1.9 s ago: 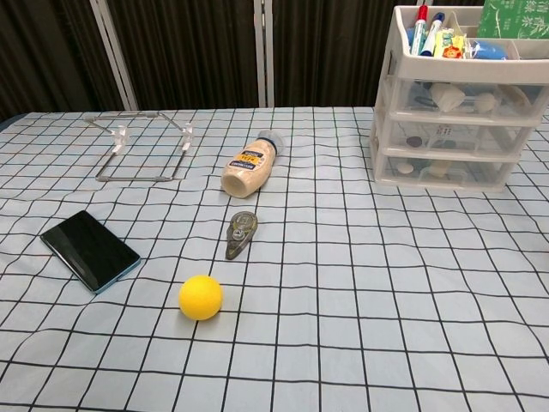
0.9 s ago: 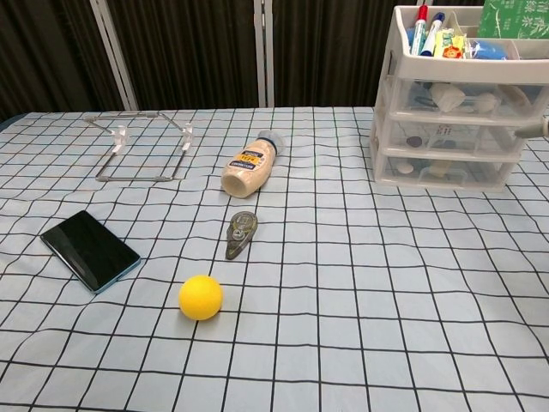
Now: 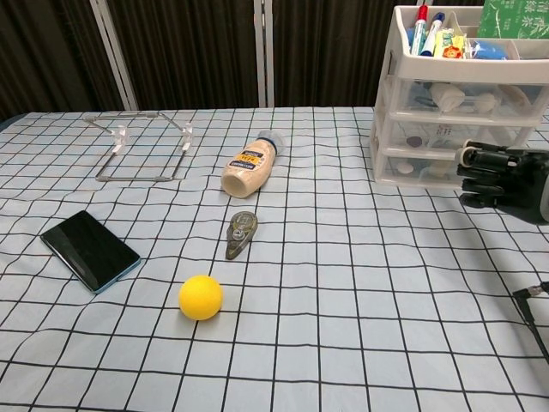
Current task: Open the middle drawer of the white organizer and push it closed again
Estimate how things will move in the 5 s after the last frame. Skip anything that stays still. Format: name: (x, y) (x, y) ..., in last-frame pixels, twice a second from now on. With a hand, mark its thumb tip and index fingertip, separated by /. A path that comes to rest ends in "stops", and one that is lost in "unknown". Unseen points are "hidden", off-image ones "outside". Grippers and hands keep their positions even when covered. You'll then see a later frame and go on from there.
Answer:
white plastic drawer organizer: (461, 101) (461, 101) (461, 101) (458, 100) (453, 102) (448, 104) stops
clear plastic middle drawer: (452, 136) (452, 136) (451, 135) (448, 135) (441, 139) (434, 146) (431, 150) stops
small white die: (443, 131) (443, 131) (443, 131) (440, 131) (434, 135) (428, 142) (425, 147) stops
black and silver robot hand: (456, 156)/(459, 158) (451, 157)/(454, 160) (439, 152)/(445, 157) (421, 150)/(432, 156) (408, 152)/(423, 159) (400, 159)/(416, 165) (402, 170)/(409, 164) (417, 181)/(409, 148) (437, 182)/(422, 134) (447, 176)/(438, 135) (446, 175)/(444, 148)

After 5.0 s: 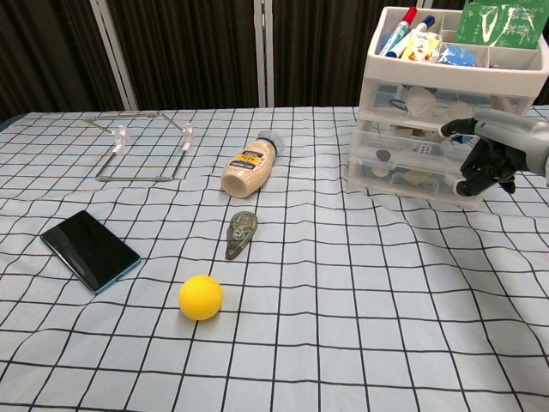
clear plastic middle drawer: (431, 151) (431, 166) (431, 182) stops
small white die: (425, 148) (425, 161) (421, 181) stops
black and silver robot hand: (446, 175)/(444, 148) (435, 167)/(428, 167) (433, 176)/(427, 178) (427, 171)/(416, 159) (427, 171)/(415, 149) (422, 170)/(405, 133) (423, 162)/(400, 129) (428, 160)/(401, 131) (427, 169)/(400, 140) (431, 173)/(404, 143) (432, 176)/(407, 148)

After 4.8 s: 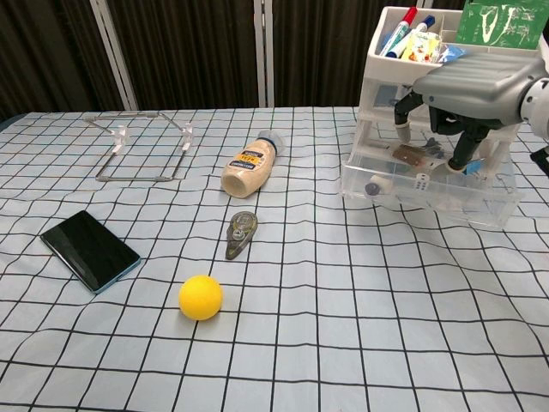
black and silver robot hand: (432, 174)/(406, 143) (432, 179)/(410, 155) (435, 179)/(411, 154) (434, 185)/(407, 161) (434, 187)/(400, 165) (433, 186)/(397, 164) (435, 189)/(399, 166) (436, 196)/(402, 170) (435, 201)/(405, 173) (436, 202)/(409, 176) (434, 202)/(411, 178)

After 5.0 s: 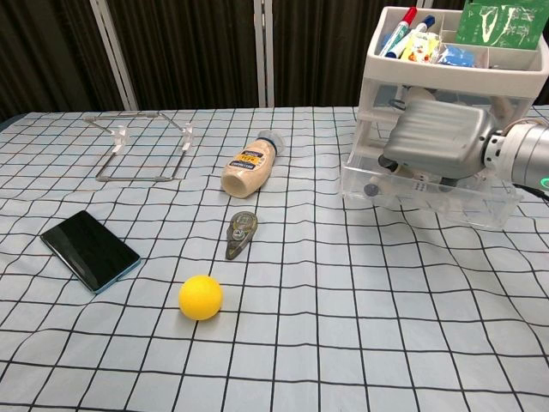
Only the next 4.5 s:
small white die: (420, 183) (415, 184) (412, 184) (424, 151) (468, 105) hidden hidden hidden (475, 225) (469, 227)
black and silver robot hand: (434, 202)/(411, 178) (427, 195)/(408, 179) (420, 190)/(406, 179) (433, 155)/(419, 145) (476, 110)/(464, 96) outside outside outside outside outside

